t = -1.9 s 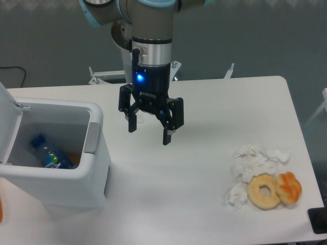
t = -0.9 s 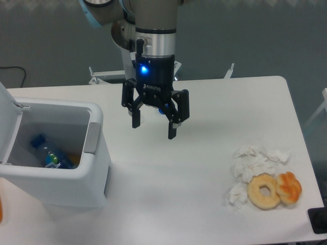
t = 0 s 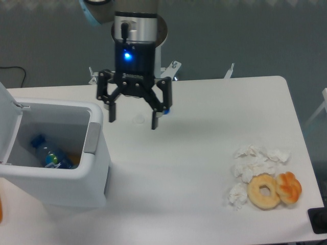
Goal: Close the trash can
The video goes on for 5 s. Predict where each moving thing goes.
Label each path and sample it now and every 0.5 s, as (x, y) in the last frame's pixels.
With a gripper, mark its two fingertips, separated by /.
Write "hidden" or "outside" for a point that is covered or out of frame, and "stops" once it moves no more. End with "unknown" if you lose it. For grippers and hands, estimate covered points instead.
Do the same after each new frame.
white trash can lid: (7, 120) (7, 120) (7, 120) (7, 120) (7, 120) (7, 120) (7, 120) (7, 120) (9, 121) (17, 124) (25, 126)
gripper: (157, 129)/(117, 122) (113, 123)/(68, 116) (85, 113)/(37, 103) (42, 101)/outside outside outside outside outside outside outside outside

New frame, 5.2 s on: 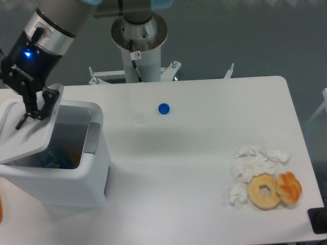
white trash can lid: (29, 127) (36, 130) (40, 132) (42, 134) stops
gripper: (16, 128)/outside (38, 137)/outside (51, 140)/(15, 117) (60, 142)/(24, 119) (68, 143)/(33, 122) (67, 143)/(33, 122) (67, 144)/(33, 122) (67, 144)/(34, 122) (67, 141)/(35, 119) (68, 131)/(33, 109) (107, 131)/(68, 111)

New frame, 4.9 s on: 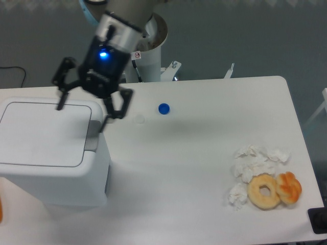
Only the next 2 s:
gripper: (91, 131)/(53, 110) (173, 127)/(130, 113) (238, 118)/(197, 111) (251, 92)/(218, 83) (242, 67)/(216, 53)

